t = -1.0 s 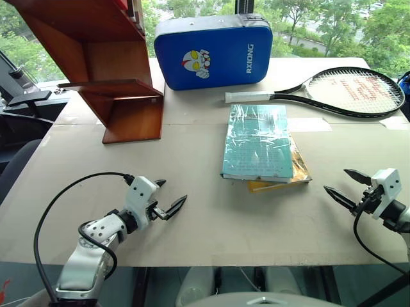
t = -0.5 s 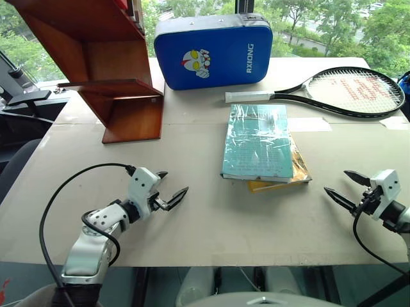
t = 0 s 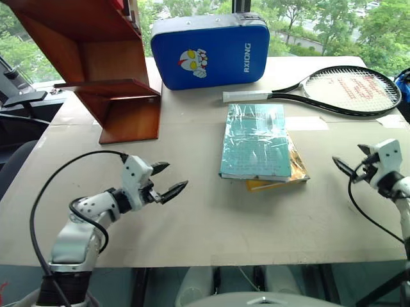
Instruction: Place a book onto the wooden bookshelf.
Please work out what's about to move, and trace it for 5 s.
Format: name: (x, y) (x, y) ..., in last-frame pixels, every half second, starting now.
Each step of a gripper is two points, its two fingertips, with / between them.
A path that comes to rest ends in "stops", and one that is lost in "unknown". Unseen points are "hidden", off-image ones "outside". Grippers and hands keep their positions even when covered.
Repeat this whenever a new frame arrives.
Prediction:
teal book: (256, 141) (252, 141) (247, 141) (244, 141) (240, 142) (248, 142) (250, 142) (243, 109) (158, 67) (104, 47) (103, 57)
left gripper: (170, 164)/(188, 181) (157, 135)/(173, 158) (158, 137)/(173, 161) (159, 136)/(174, 161) (162, 140)/(178, 161) (208, 159)/(223, 162) (229, 148)/(238, 143) (226, 126)/(231, 121) (159, 78)/(160, 69) (109, 54)/(107, 42) (79, 63)/(76, 46)
right gripper: (332, 157)/(357, 145) (290, 111)/(301, 107) (265, 111)/(271, 107) (269, 111)/(274, 108) (271, 110)/(275, 107) (287, 153)/(300, 129) (337, 173)/(353, 145) (341, 164)/(361, 138) (329, 126)/(341, 99) (322, 100)/(330, 75) (325, 99)/(335, 77)

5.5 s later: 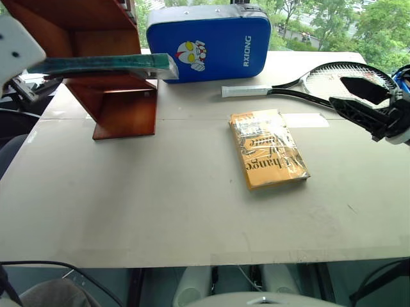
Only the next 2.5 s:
left gripper: (48, 72)/(45, 50) (179, 79)/(193, 85) (210, 69)/(221, 63) (174, 62)/(179, 58) (188, 83)/(193, 79) (177, 157)/(196, 166)
right gripper: (329, 98)/(340, 78) (326, 100)/(338, 80) (329, 102)/(344, 79) (332, 102)/(344, 79) (330, 108)/(340, 86) (320, 179)/(338, 162)

